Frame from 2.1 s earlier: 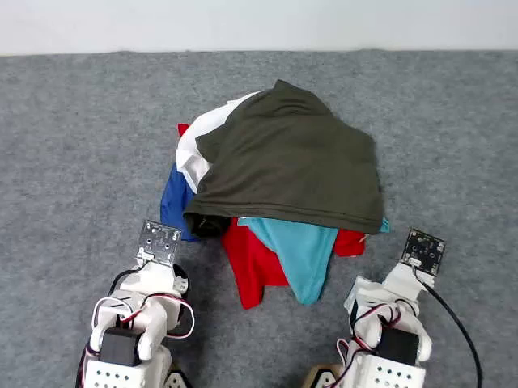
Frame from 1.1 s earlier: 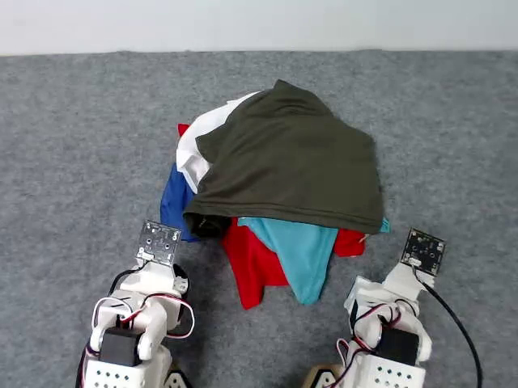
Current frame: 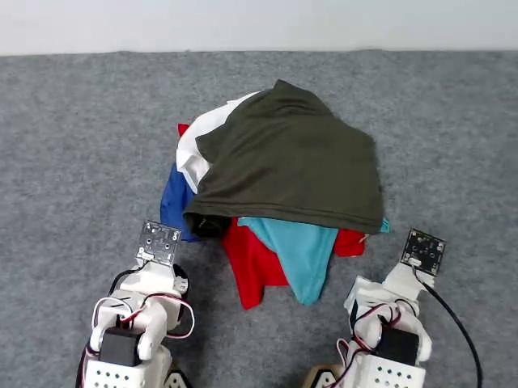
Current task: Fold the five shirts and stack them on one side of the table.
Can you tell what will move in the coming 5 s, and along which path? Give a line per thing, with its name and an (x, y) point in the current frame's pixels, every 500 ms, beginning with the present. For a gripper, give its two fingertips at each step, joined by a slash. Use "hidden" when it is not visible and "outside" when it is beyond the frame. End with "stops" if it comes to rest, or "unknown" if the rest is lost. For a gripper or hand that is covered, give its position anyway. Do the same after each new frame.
olive green shirt: (286, 165) (286, 165) (286, 165) (286, 165) (286, 165) (288, 165) (276, 157) (232, 149) (107, 171) (26, 197) (20, 221)
white shirt: (236, 149) (236, 149) (236, 149) (236, 149) (236, 149) (236, 149) hidden hidden hidden (89, 173) (66, 185)
turquoise shirt: (295, 224) (295, 224) (295, 224) (295, 224) (295, 224) (296, 221) (265, 202) (199, 184) (101, 220) (37, 250) (27, 265)
red shirt: (266, 214) (266, 214) (266, 214) (266, 214) (266, 214) (266, 213) (247, 204) (216, 193) (203, 198) (196, 201) (196, 201)
left gripper: (172, 271)/(165, 269) (177, 272)/(169, 269) (206, 266)/(191, 256) (235, 261)/(213, 242) (264, 255)/(235, 229) (269, 237)/(253, 223) (233, 200)/(224, 193) (174, 158)/(167, 154) outside outside outside

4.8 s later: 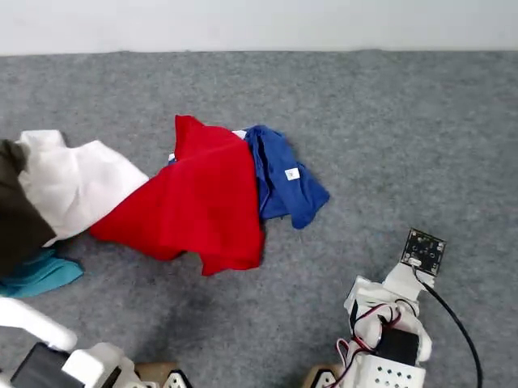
olive green shirt: (16, 215) (27, 231) stops
turquoise shirt: (28, 262) (24, 271) (23, 274) (22, 277) stops
red shirt: (196, 201) (196, 201) (193, 199) (190, 196) (164, 199) (106, 209) (71, 216) (73, 218) stops
left gripper: outside outside outside outside (155, 175)/(148, 172) outside outside outside (6, 237)/(0, 237) stops
right gripper: (373, 289)/(380, 292) (373, 289)/(380, 292) (373, 289)/(380, 292) (373, 289)/(380, 292) (373, 289)/(380, 292) (373, 289)/(380, 292) (373, 289)/(380, 292) (373, 289)/(380, 292) (373, 289)/(380, 292) (374, 274)/(382, 275) (356, 235)/(364, 233)

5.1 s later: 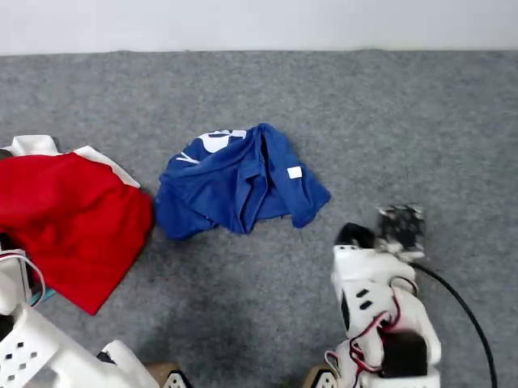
blue shirt with white print: (240, 183) (240, 183) (240, 183) (240, 183) (236, 184) (243, 179) (257, 178) (254, 181) (241, 187) (236, 193) (240, 196)
left gripper: (6, 236)/(0, 236) (6, 236)/(0, 236) (6, 236)/(0, 236) (6, 236)/(0, 236) (12, 247)/(4, 247) (44, 287)/(36, 287) (50, 281)/(41, 281) (64, 272)/(55, 271) (82, 261)/(73, 259) (93, 254)/(83, 252) (93, 254)/(83, 252)
right gripper: (346, 227)/(355, 226) (303, 236)/(312, 231) (263, 188)/(279, 179) (245, 175)/(269, 166) (253, 175)/(261, 171) (290, 155)/(297, 153) (327, 147)/(334, 145) (318, 154)/(325, 151) (279, 170)/(286, 166) (265, 184)/(275, 178) (286, 215)/(303, 206)

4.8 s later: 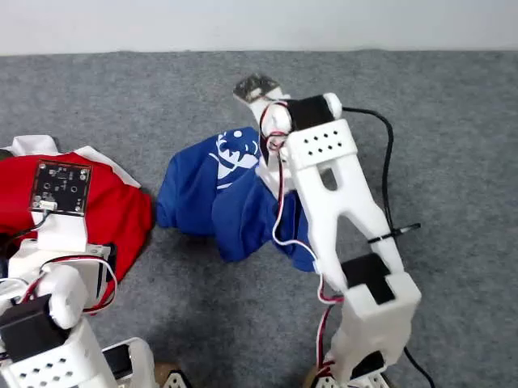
blue shirt with white print: (240, 196) (241, 197) (241, 197) (243, 197) (244, 192) (256, 191) (259, 190) (259, 189) (262, 187) (265, 184) (275, 154)
left gripper: (93, 254)/(83, 252) (93, 254)/(83, 252) (101, 256)/(89, 253) (101, 256)/(89, 253) (172, 247)/(147, 230) (254, 240)/(231, 217) (295, 259)/(269, 225) (307, 247)/(282, 221) (306, 226)/(289, 209) (301, 202)/(295, 196) (230, 106)/(223, 101)
right gripper: (279, 191)/(294, 183) (296, 252)/(316, 240) (298, 264)/(316, 251) (312, 253)/(320, 249) (343, 209)/(350, 204) (364, 204)/(371, 200) (374, 202)/(380, 198) (374, 202)/(380, 198) (382, 200)/(388, 196) (392, 196)/(398, 192) (425, 158)/(432, 153)

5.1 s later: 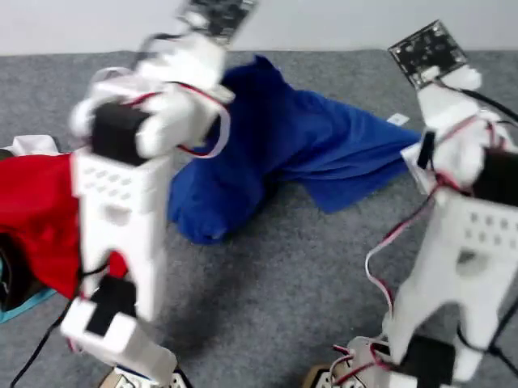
blue shirt with white print: (276, 147) (279, 120) (247, 125) (271, 208) (280, 205) (281, 195) (282, 192) (282, 192) (281, 205) (280, 218) (280, 228)
left gripper: (206, 91)/(198, 86) (85, 6)/(73, 2) (53, 28)/(32, 26) (73, 101)/(55, 57) (160, 79)/(151, 73) (187, 67)/(179, 61) (194, 68)/(186, 62) (198, 81)/(190, 75) (191, 142)/(183, 137) (184, 204)/(176, 199) (183, 255)/(175, 248)
right gripper: (433, 152)/(440, 147) (484, 99)/(494, 94) (508, 101)/(516, 95) (503, 166)/(514, 162) (459, 131)/(468, 128) (453, 121)/(462, 119) (447, 124)/(456, 121) (440, 134)/(448, 131) (428, 170)/(436, 167) (416, 206)/(423, 202) (411, 234)/(418, 229)

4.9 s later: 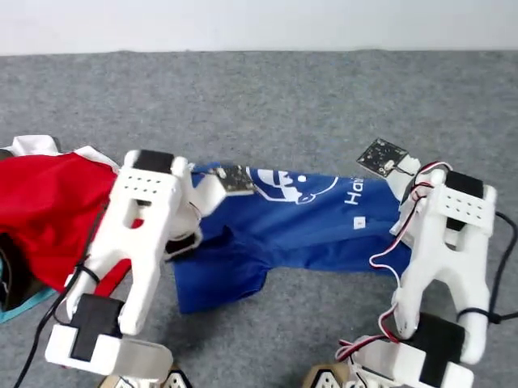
left gripper: (181, 252)/(174, 247) (189, 265)/(177, 255) (168, 259)/(153, 247) (138, 254)/(119, 242) (78, 252)/(60, 246) (73, 252)/(56, 246) (68, 249)/(51, 246) stops
right gripper: (410, 230)/(416, 226) (414, 249)/(427, 241) (420, 228)/(434, 224) (416, 210)/(430, 209) (387, 204)/(398, 202) (384, 206)/(394, 204) (306, 233)/(313, 227) (235, 280)/(239, 272) (221, 269)/(224, 259) (242, 279)/(245, 270) (232, 292)/(236, 283)

